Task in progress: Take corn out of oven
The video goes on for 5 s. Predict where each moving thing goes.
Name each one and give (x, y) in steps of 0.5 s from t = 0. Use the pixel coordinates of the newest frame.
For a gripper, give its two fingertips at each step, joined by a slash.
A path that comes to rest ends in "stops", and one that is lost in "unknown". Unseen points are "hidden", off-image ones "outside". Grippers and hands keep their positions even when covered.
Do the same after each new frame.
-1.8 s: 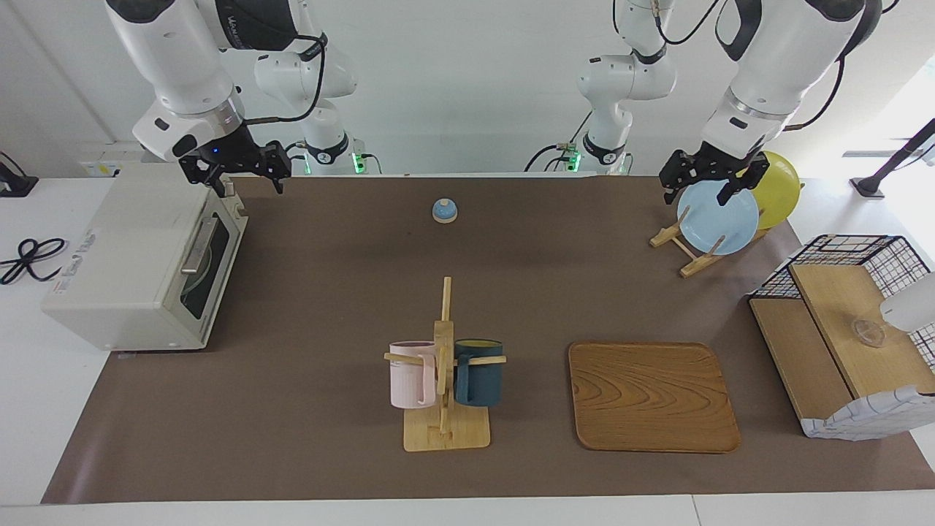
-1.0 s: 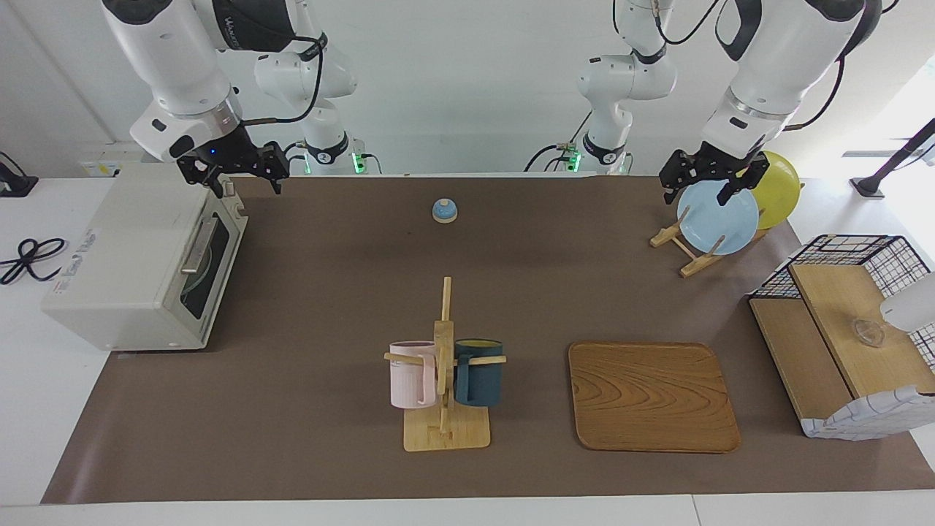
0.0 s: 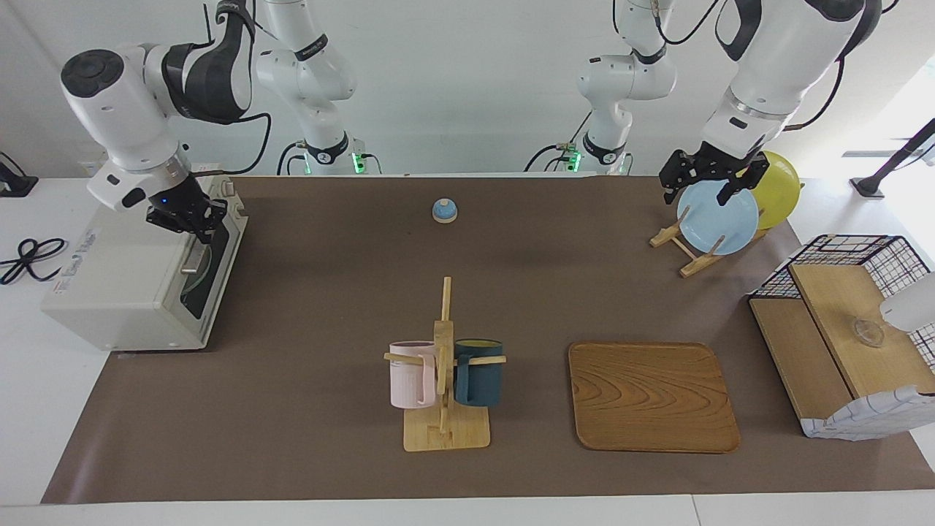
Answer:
toaster oven door with glass window: (212, 270) (212, 270) (212, 270) (214, 269) (224, 268) (235, 270) (248, 278) (255, 286) stops
pale green plate: hidden hidden hidden (184, 269) (185, 269) (191, 270) (198, 270) (202, 272) stops
robot's right gripper: (204, 241)/(204, 241) (204, 248)/(204, 248) (204, 248)/(205, 248) (221, 251)/(221, 251) (246, 259)/(246, 258) (269, 271)/(269, 271) (288, 289)/(289, 289) (297, 301)/(297, 301) (296, 304)/(296, 304) (254, 273)/(269, 273) (242, 266)/(258, 266)

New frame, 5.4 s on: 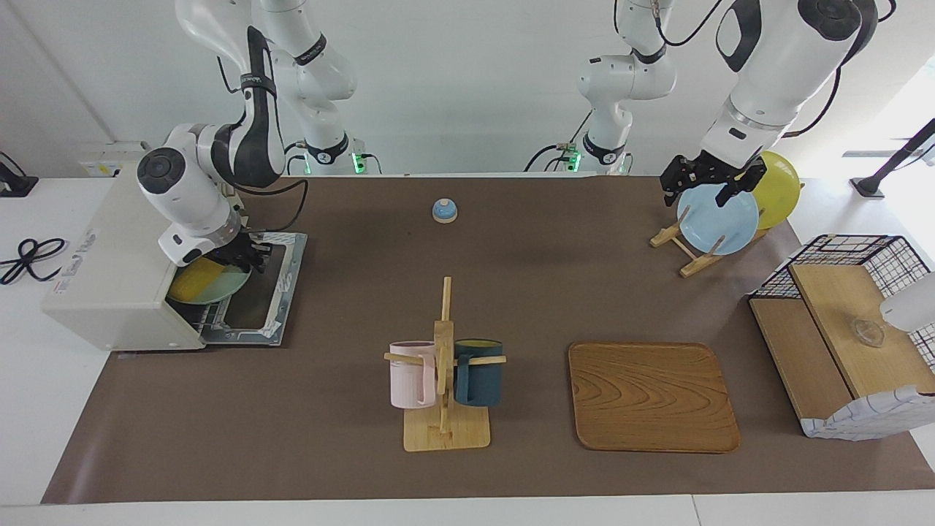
pale green plate: (209, 273) (209, 273) (253, 259) (307, 233) (407, 222) (447, 238) (480, 256) (483, 262) stops
yellow corn cob: (199, 273) (199, 273) (240, 256) (302, 230) (401, 217) (440, 233) (473, 252) (477, 259) stops
robot's left gripper: (672, 203)/(720, 202) (674, 204)/(722, 203) (674, 205)/(723, 204) (678, 205)/(726, 204) (693, 209)/(741, 206) (702, 209)/(749, 206) (704, 210)/(752, 208) (703, 210)/(751, 209) (663, 211)/(710, 217) (572, 223)/(615, 238) (491, 250)/(529, 264)
robot's right gripper: (247, 269)/(261, 269) (252, 265)/(254, 265) (295, 249)/(296, 249) (365, 225)/(367, 225) (448, 219)/(449, 219) (512, 247)/(513, 247) (518, 262)/(519, 262) (522, 264)/(537, 266) (470, 256)/(491, 258) (404, 224)/(430, 227) (319, 208)/(369, 212)

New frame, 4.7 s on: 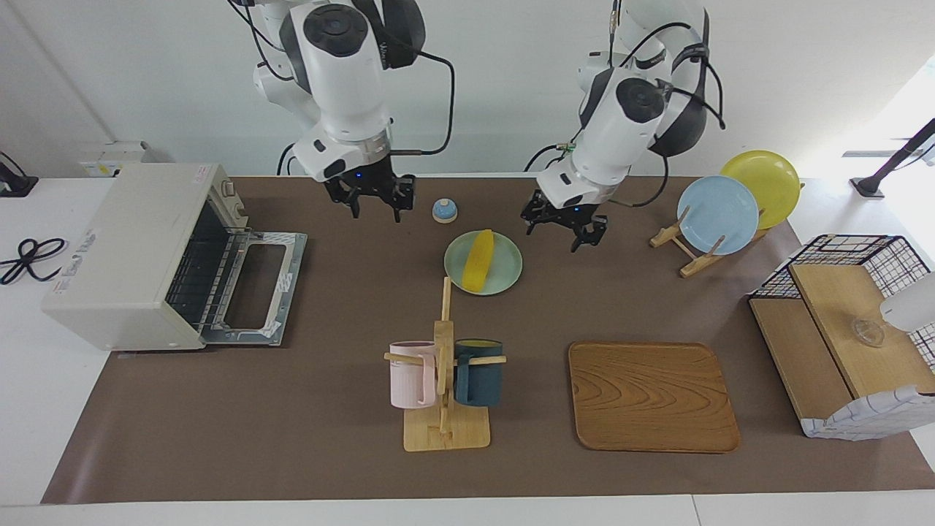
yellow corn cob: (478, 260) (478, 260) (478, 260) (478, 260) (478, 260) (481, 263) (507, 267) (578, 294) (619, 347) (624, 372) (625, 383)
robot's left gripper: (536, 234)/(578, 249) (477, 259)/(514, 272) (473, 273)/(510, 283) (468, 269)/(504, 279) (461, 264)/(496, 274) (472, 271)/(493, 277) (497, 272)/(520, 276) (562, 302)/(586, 303) (608, 362)/(633, 362) (617, 388)/(641, 388) (615, 395)/(639, 395)
robot's right gripper: (366, 216)/(401, 220) (310, 204)/(361, 209) (268, 191)/(318, 198) (261, 185)/(312, 192) (238, 169)/(289, 175) (224, 166)/(275, 173) (227, 165)/(277, 172) (233, 166)/(285, 167) (237, 169)/(289, 170) (239, 170)/(291, 172) (283, 211)/(314, 210)

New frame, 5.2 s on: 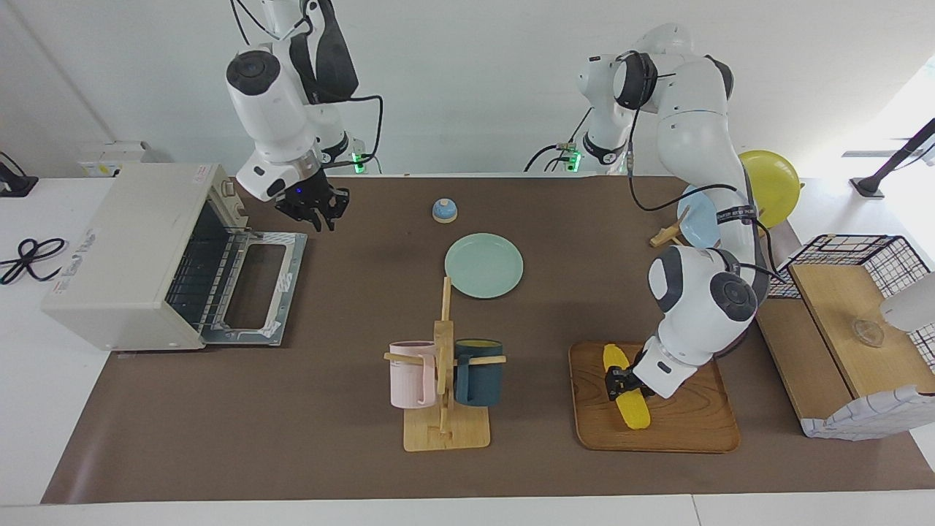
toaster oven door with glass window: (256, 288) (256, 288) (256, 288) (255, 287) (249, 281) (232, 270) (216, 269) stops
robot's left gripper: (616, 399)/(641, 399) (611, 401)/(652, 402) (627, 371)/(671, 373) (678, 293)/(725, 294) (688, 214)/(736, 213) (673, 198)/(718, 197) (680, 201)/(727, 200) stops
robot's right gripper: (318, 229)/(331, 228) (330, 267)/(330, 267) (314, 260)/(314, 260) (305, 258)/(305, 258) (294, 252)/(294, 252) (240, 237)/(241, 237) (204, 223)/(205, 223) (198, 211)/(199, 211) (242, 199)/(243, 199) (238, 196)/(270, 193) (237, 188)/(291, 182)

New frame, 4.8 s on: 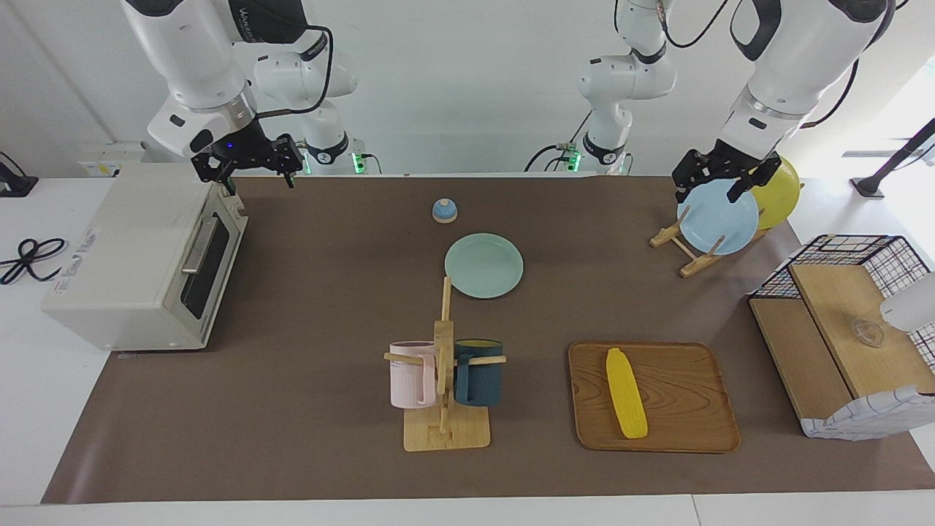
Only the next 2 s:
robot's right gripper: (236, 190)/(290, 184) (229, 185)/(282, 181) (217, 181)/(271, 180) (199, 182)/(252, 181) (199, 182)/(252, 182)

